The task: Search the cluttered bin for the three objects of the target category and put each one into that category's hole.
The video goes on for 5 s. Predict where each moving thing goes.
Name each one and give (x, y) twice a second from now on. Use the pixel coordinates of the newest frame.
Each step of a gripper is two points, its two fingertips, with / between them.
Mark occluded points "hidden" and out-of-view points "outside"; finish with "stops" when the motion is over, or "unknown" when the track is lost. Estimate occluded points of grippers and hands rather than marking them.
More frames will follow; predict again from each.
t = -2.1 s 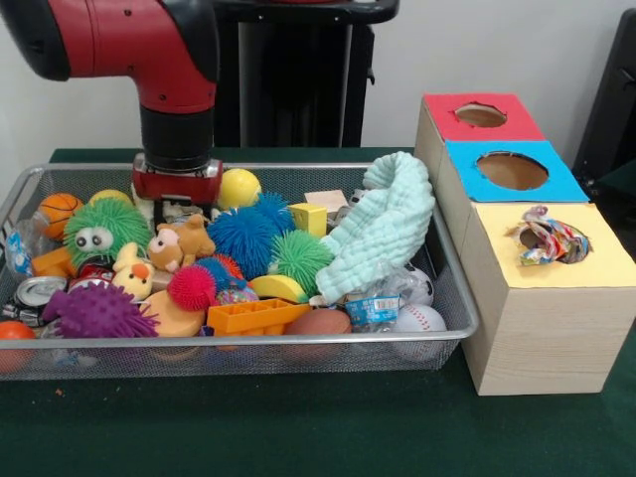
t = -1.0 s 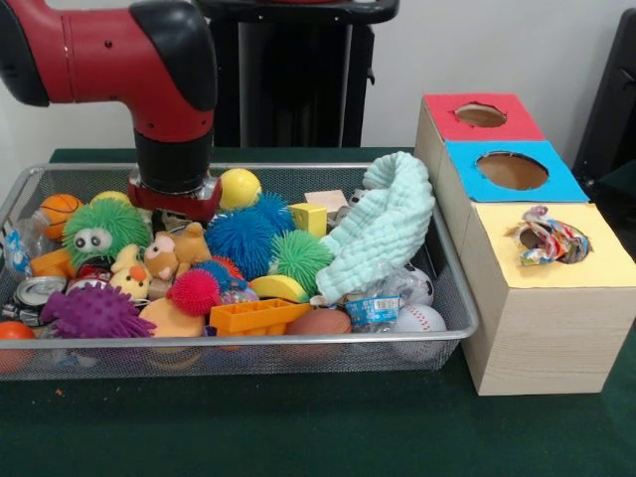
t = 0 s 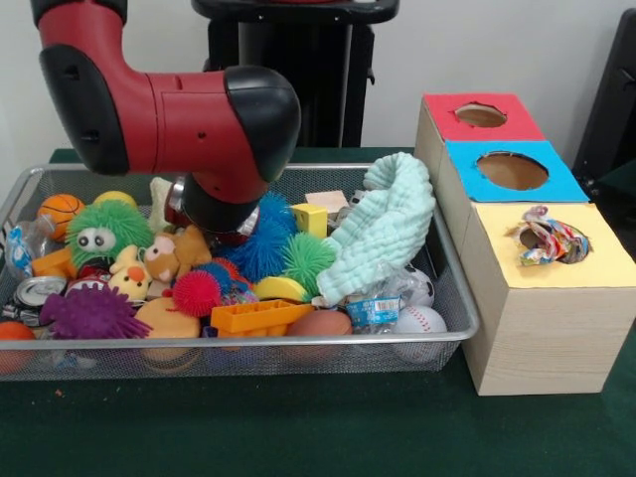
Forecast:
blue spiky ball with eyes: (255, 244) (259, 244) (262, 244) (274, 240) (291, 236) (304, 230) (319, 223) (357, 296) (443, 448) (462, 464) (460, 461)
cream knitted cloth: (171, 212) (176, 218) (179, 227) hidden hidden hidden hidden (353, 233) (378, 219) (390, 220) (386, 230)
multicolored spiky caterpillar: (211, 283) (210, 283) (210, 283) (215, 284) (227, 282) (231, 282) (233, 281) (233, 289) stops
multicolored spiky caterpillar: hidden hidden hidden hidden hidden hidden hidden (408, 216) (436, 228) stops
mint knitted cloth: (382, 227) (383, 228) (383, 228) (384, 228) (389, 225) (395, 225) (402, 225) (407, 218) stops
long orange building block: (260, 318) (260, 318) (260, 318) (261, 318) (267, 316) (274, 314) (281, 315) (284, 315) (287, 309) stops
yellow toy banana: (279, 289) (281, 290) (283, 290) (289, 288) (298, 280) (310, 278) (322, 281) (321, 308) (327, 315) stops
green spiky ball: (308, 262) (312, 263) (314, 263) (321, 263) (335, 262) (350, 254) (364, 243) hidden hidden hidden hidden
brown plush animal: (176, 253) (177, 253) (177, 251) (184, 250) (195, 250) (199, 250) (203, 249) (218, 257) stops
green spiky ball with eyes: (109, 235) (111, 235) (112, 235) (119, 237) (133, 241) (139, 246) stops
gripper: (210, 259)/(180, 249) (216, 261)/(186, 251) (218, 267)/(187, 260) (237, 275)/(206, 272) (263, 288)/(231, 289) (268, 289)/(237, 293) (295, 282)/(269, 288) (377, 254)/(350, 266) (412, 225)/(383, 244) (430, 227)/(399, 246) (413, 255)/(388, 267)

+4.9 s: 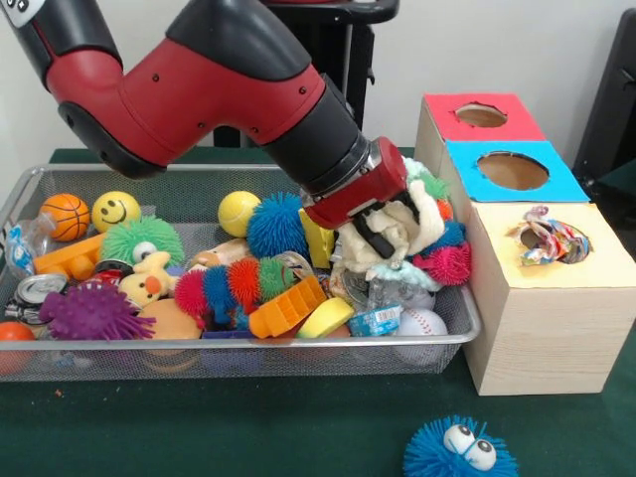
cream knitted cloth: (390, 227) (370, 241) (335, 241) (302, 247) (282, 247) (271, 247) stops
multicolored spiky caterpillar: (234, 287) (233, 283) (233, 282) (225, 285) (219, 288) (203, 296) (190, 301) (189, 306) (189, 307) (192, 304) (193, 301)
multicolored spiky caterpillar: (437, 230) (425, 230) (405, 228) (388, 232) (366, 240) stops
long orange building block: (287, 307) (279, 305) (274, 306) stops
brown plush animal: (217, 260) (215, 260) (213, 260) (202, 260) (195, 258) stops
gripper: (426, 243)/(394, 260) (384, 266)/(384, 266) (356, 262)/(341, 267) (313, 270)/(279, 276) (269, 271)/(233, 273) (208, 273)/(170, 272) (179, 279)/(142, 276) (177, 288)/(141, 283) (176, 287)/(140, 282) (186, 267)/(148, 262) (256, 276)/(215, 273)

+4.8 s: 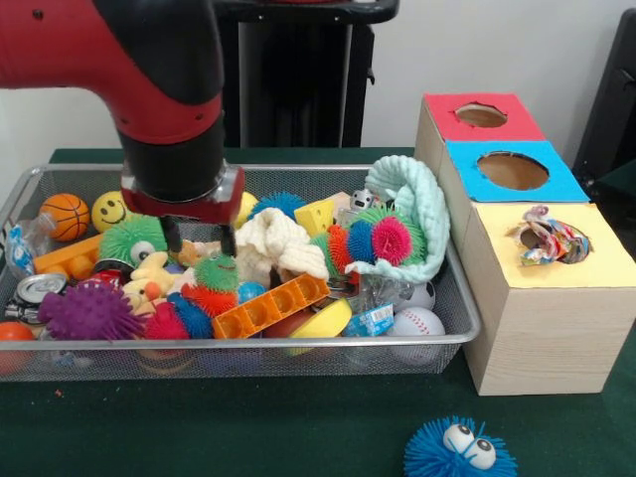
blue spiky ball with eyes: (460, 461) (460, 461) (460, 461) (458, 461) (457, 461) (457, 461) (457, 461) (457, 461) (457, 461) (459, 463) (409, 475)
gripper: (217, 259)/(178, 255) (339, 340)/(295, 338) (410, 447)/(364, 443) outside/(326, 472) (358, 470)/(311, 460) (398, 405)/(348, 398) (460, 384)/(404, 379) (553, 424)/(494, 422) (514, 432)/(463, 427) (507, 439)/(459, 434) outside

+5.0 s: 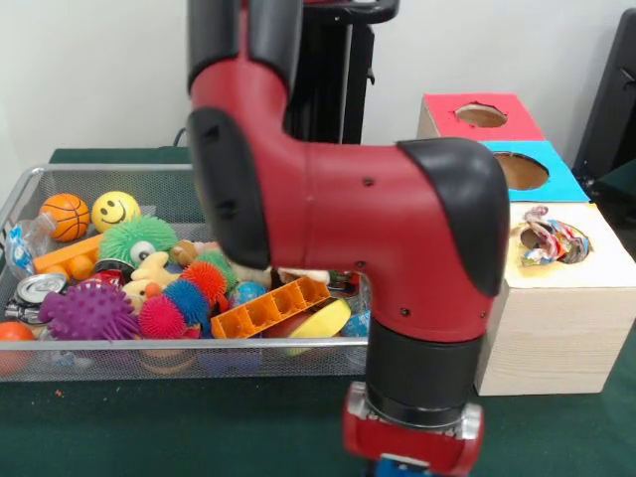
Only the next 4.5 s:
blue spiky ball with eyes: (409, 475) (425, 473) (371, 411) (315, 343) (305, 257) (351, 213) (315, 201) (266, 185) hidden (278, 189)
gripper: outside outside (359, 438)/(359, 438) (267, 346)/(267, 346) (262, 289)/(262, 289) (336, 144)/(325, 142) (360, 83)/(316, 76) (342, 169)/(300, 160) (298, 297)/(255, 285) (264, 301)/(222, 289)

